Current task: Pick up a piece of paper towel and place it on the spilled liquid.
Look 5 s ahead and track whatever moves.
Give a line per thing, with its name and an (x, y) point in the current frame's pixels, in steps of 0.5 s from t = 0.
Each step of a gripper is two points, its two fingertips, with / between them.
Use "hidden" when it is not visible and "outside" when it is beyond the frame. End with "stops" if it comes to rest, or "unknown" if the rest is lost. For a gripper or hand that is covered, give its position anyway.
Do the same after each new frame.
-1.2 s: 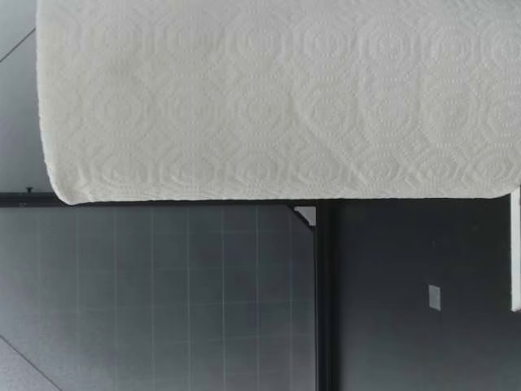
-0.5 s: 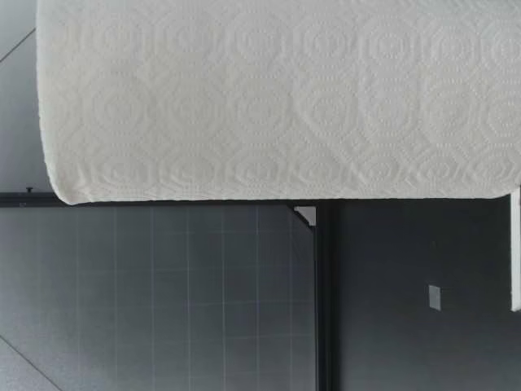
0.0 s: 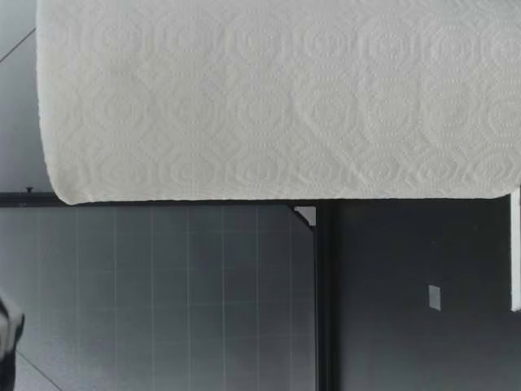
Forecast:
black and white gripper: outside (42, 137)/(32, 132) (68, 137)/(59, 132) (68, 135)/(59, 130) (69, 135)/(60, 130) (69, 135)/(60, 130) (70, 134)/(61, 130) stops

